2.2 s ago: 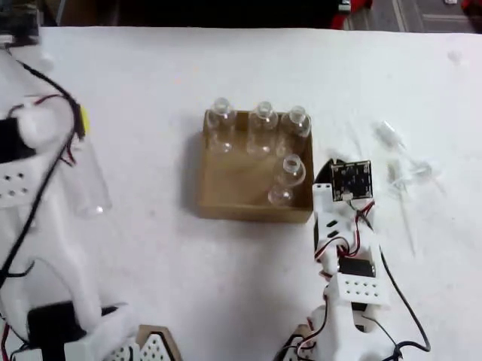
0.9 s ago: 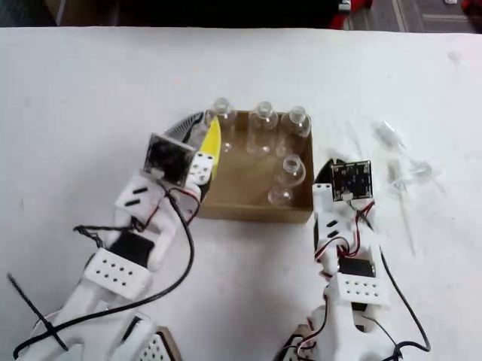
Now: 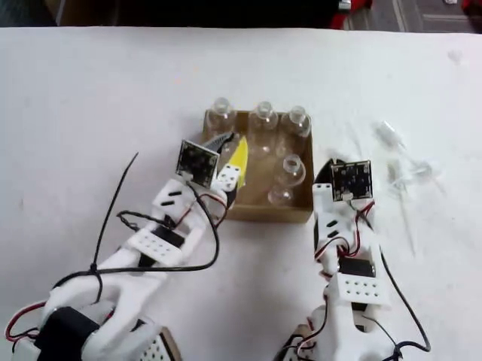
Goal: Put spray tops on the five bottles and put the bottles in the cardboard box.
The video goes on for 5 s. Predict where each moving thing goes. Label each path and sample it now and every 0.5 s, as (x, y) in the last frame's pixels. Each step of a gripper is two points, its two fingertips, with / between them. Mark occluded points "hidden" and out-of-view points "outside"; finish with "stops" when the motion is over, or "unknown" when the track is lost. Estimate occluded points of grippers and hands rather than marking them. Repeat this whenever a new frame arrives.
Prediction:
clear plastic bottle: (233, 169) (238, 175) stops
left gripper: (233, 133)/(245, 136) (238, 137)/(252, 142) (238, 141)/(260, 147) (224, 120)/(250, 123) (154, 130)/(180, 130) (128, 133)/(153, 131) (131, 131)/(156, 128) (135, 131)/(159, 127) (141, 136)/(163, 129) (146, 137)/(170, 134) (148, 137)/(172, 136)
right gripper: (331, 159)/(340, 159) (331, 159)/(340, 159) (332, 157)/(340, 158) (332, 157)/(340, 158) (332, 157)/(340, 158) (337, 158)/(349, 160) (346, 158)/(363, 163) (352, 159)/(371, 165) (352, 159)/(369, 164) (353, 159)/(371, 164) (357, 159)/(374, 165)

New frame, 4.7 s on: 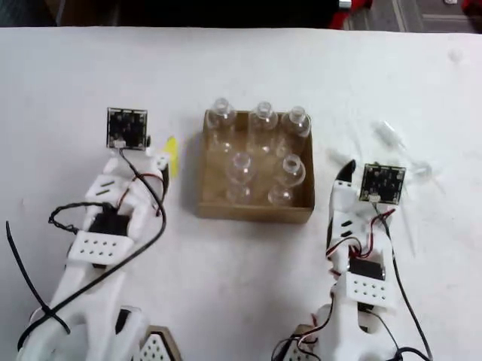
white spray top with tube: (407, 175) (407, 175) hidden (407, 175) (407, 175) (407, 175) (407, 175) (407, 175) (407, 175) (407, 175) (418, 167)
right gripper: (354, 159)/(371, 165) (358, 159)/(375, 165) (378, 156)/(397, 162) (411, 143)/(431, 150) (427, 140)/(447, 148) (434, 146)/(452, 156) (439, 152)/(455, 163) (433, 152)/(449, 164) (426, 155)/(439, 169) (421, 160)/(430, 174) (422, 161)/(428, 173)

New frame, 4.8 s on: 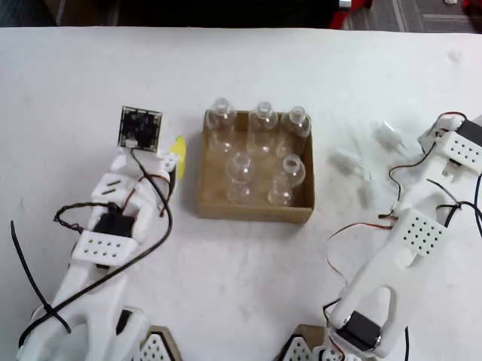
white spray top with tube: (407, 175) (434, 154) (461, 133) (462, 117) (396, 98) (285, 102) (230, 137) (230, 152) (225, 141) (208, 166) (217, 170)
left gripper: (157, 135)/(182, 135) (152, 137)/(181, 138) (148, 138)/(181, 141) (139, 143)/(185, 148) (157, 165)/(209, 182) (174, 187)/(234, 228) (188, 178)/(246, 217) (175, 168)/(233, 202) (172, 180)/(236, 212) (182, 172)/(237, 212) (172, 164)/(227, 196)
right gripper: (422, 161)/(428, 173) outside outside (468, 89)/(480, 81) (377, 65)/(407, 68) (273, 62)/(296, 62) (212, 109)/(233, 105) (213, 130)/(234, 124) (212, 121)/(230, 114) (191, 153)/(209, 142) (200, 161)/(221, 149)

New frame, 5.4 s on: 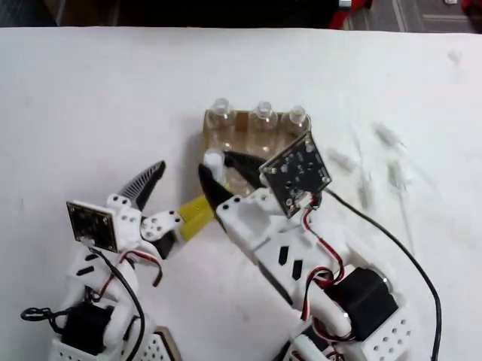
white spray top with tube: (218, 171) (222, 132) (226, 93) (229, 71) (229, 75) (230, 80) (228, 88) (226, 97) (225, 101) (224, 103) (224, 105)
left gripper: (164, 160)/(224, 188) (145, 155)/(202, 171) (127, 150)/(180, 154) (116, 147)/(167, 144) (118, 147)/(169, 144) (119, 147)/(171, 145) stops
right gripper: (200, 163)/(224, 152) (207, 119)/(229, 110) (213, 75)/(235, 68) (217, 51)/(239, 46) (219, 56)/(240, 52) (220, 61)/(240, 59) (219, 69)/(238, 68) (218, 79)/(236, 78) (248, 72)/(271, 72) (286, 60)/(316, 63) (360, 58)/(395, 66)

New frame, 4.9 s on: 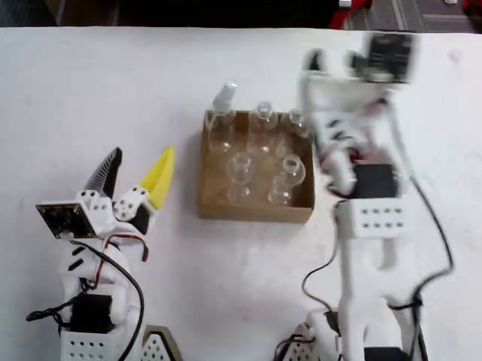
white spray top with tube: hidden hidden (399, 146) hidden hidden hidden hidden hidden (416, 68) (298, 123) (243, 129)
left gripper: (120, 147)/(171, 145) (123, 147)/(176, 146) (124, 147)/(177, 146) (125, 147)/(177, 147) (127, 147)/(179, 148) (134, 147)/(187, 150) (142, 148)/(194, 153) (143, 148)/(196, 154) (149, 149)/(201, 157) (174, 156)/(227, 174) (188, 164)/(237, 189)
right gripper: (316, 50)/(352, 55) (409, 97)/(441, 106) (398, 130)/(427, 133) (375, 134)/(402, 130) (379, 137)/(399, 131) (386, 118)/(400, 112) (393, 63)/(410, 59) (402, 13)/(426, 10) (399, 42)/(429, 40) (280, 103)/(302, 96) (226, 109)/(244, 101)

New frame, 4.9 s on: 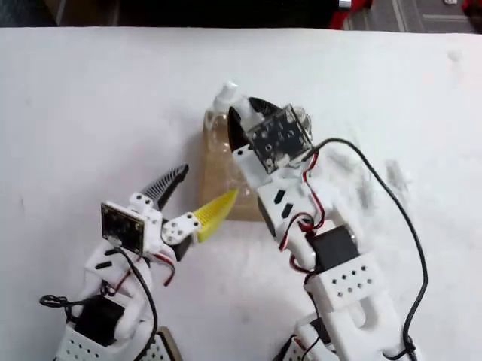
white spray top with tube: (248, 126) (228, 144) (227, 162) (248, 137) (275, 70) (280, 65) (282, 63) (278, 69) (273, 87) (270, 98) (268, 105)
left gripper: (188, 164)/(238, 188) (188, 164)/(235, 193) (189, 165)/(235, 194) (174, 161)/(223, 184) (140, 152)/(189, 161) (124, 145)/(146, 149) (114, 141)/(120, 142) stops
right gripper: (232, 107)/(249, 98) (211, 127)/(231, 120) (212, 154)/(233, 146) (236, 128)/(259, 121) (267, 56)/(290, 51) (273, 46)/(295, 43) (276, 42)/(296, 40) (271, 48)/(291, 47) (266, 65)/(284, 64) (263, 75)/(284, 74) (261, 82)/(285, 81)

